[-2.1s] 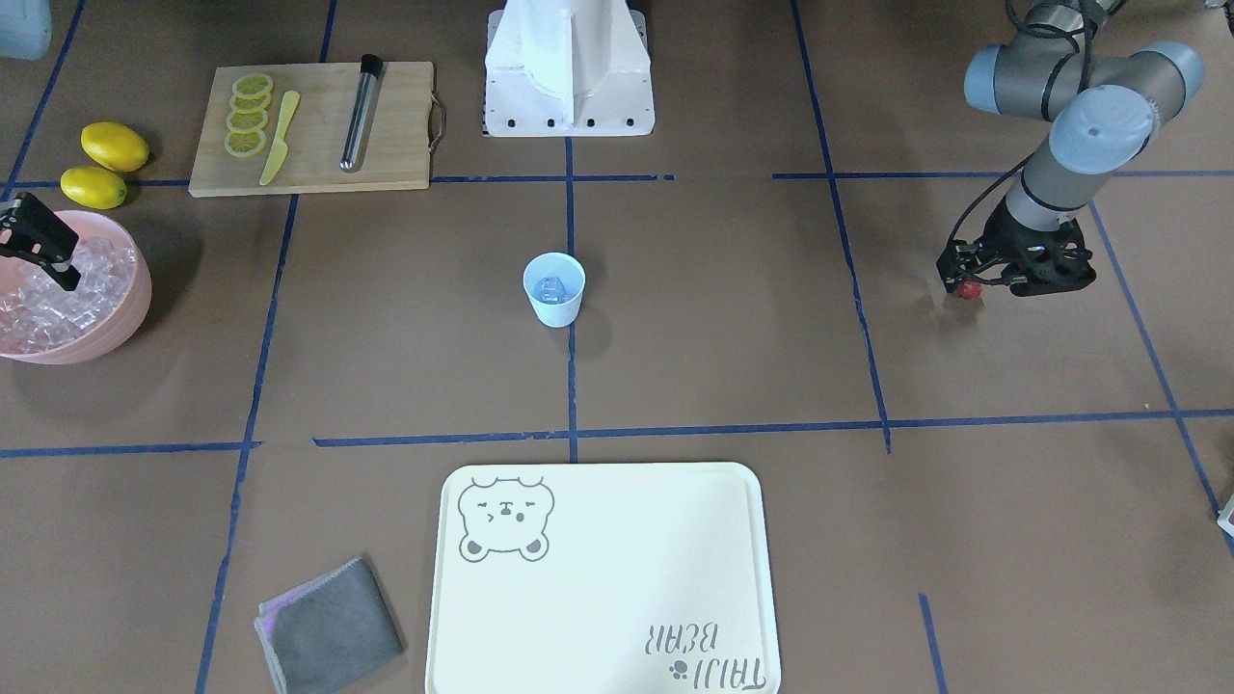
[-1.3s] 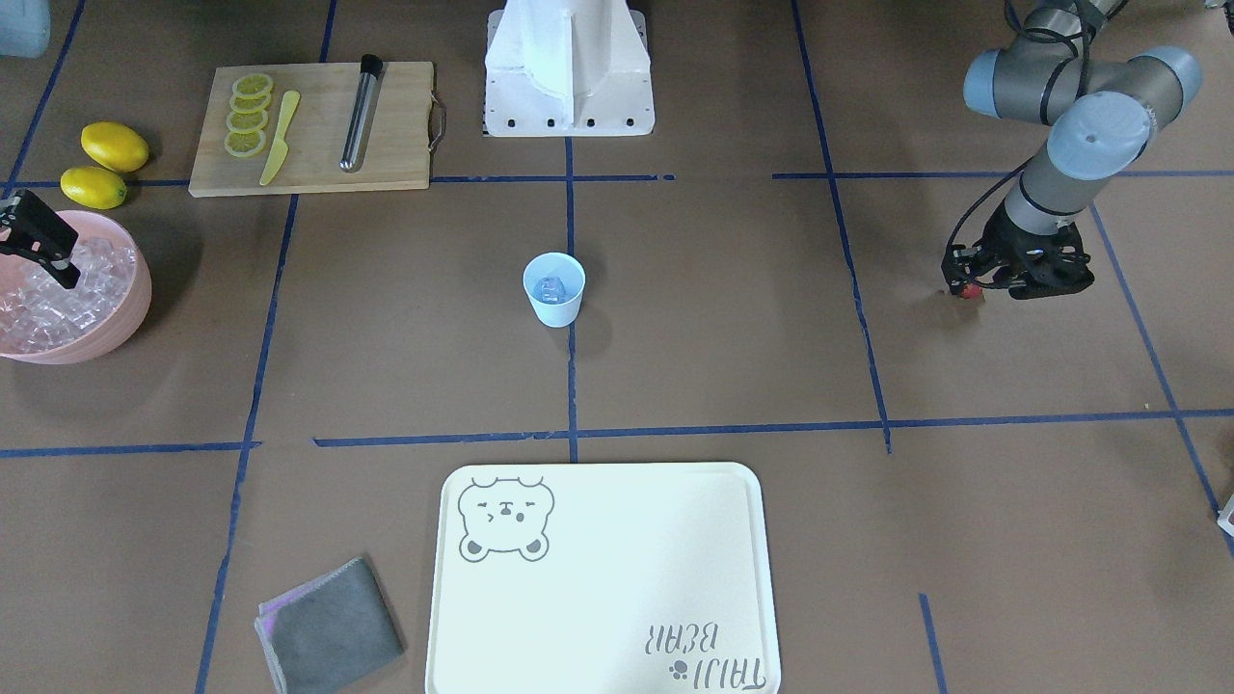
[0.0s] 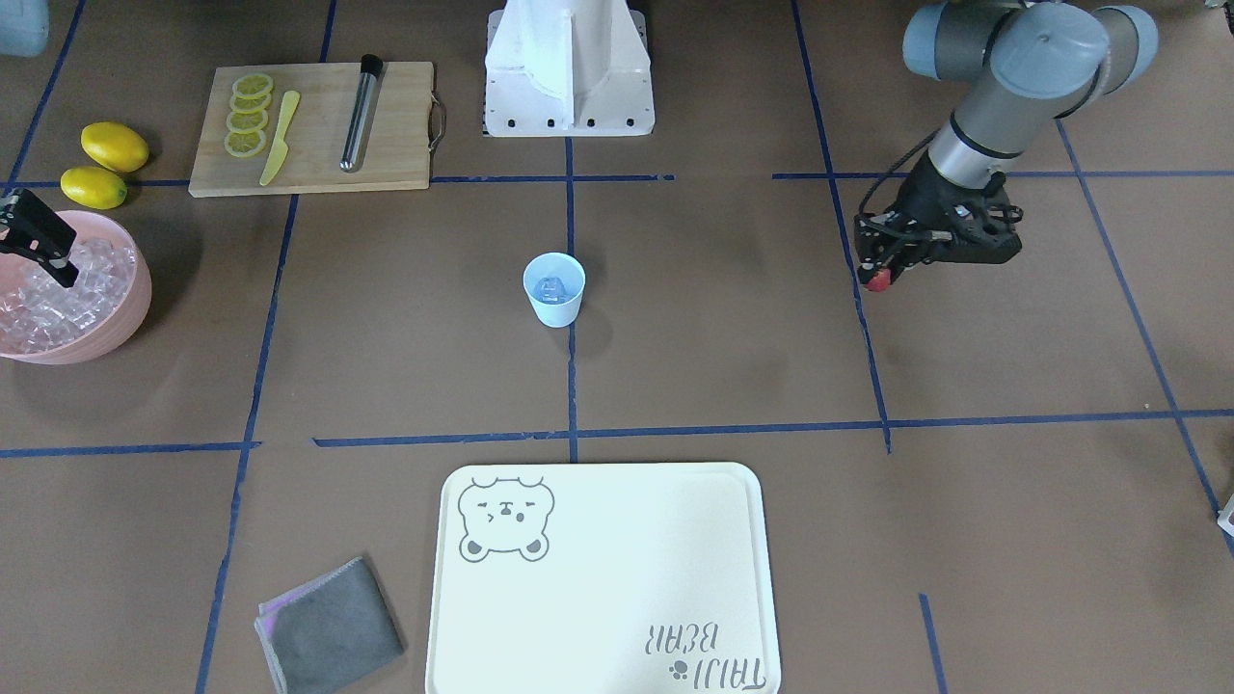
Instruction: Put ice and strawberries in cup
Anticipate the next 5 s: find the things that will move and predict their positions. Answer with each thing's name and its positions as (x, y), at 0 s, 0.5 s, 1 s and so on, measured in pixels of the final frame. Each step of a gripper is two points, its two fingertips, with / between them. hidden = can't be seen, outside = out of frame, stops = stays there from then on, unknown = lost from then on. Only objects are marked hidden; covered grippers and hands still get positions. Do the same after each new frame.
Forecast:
red strawberry: (877, 280) (757, 269) (636, 258) (572, 261) (568, 278) (563, 295) stops
left gripper: (67, 285)/(75, 272) (67, 285)/(74, 272) (66, 285)/(74, 272) (60, 286)/(68, 272) (48, 286)/(56, 273) (37, 287)/(45, 274) outside outside outside outside outside
right gripper: (866, 280)/(891, 278) (745, 269)/(770, 268) (624, 258)/(650, 258) (572, 258)/(606, 259) (589, 270)/(643, 271) (607, 281)/(680, 283) (858, 265)/(940, 275) outside outside outside outside

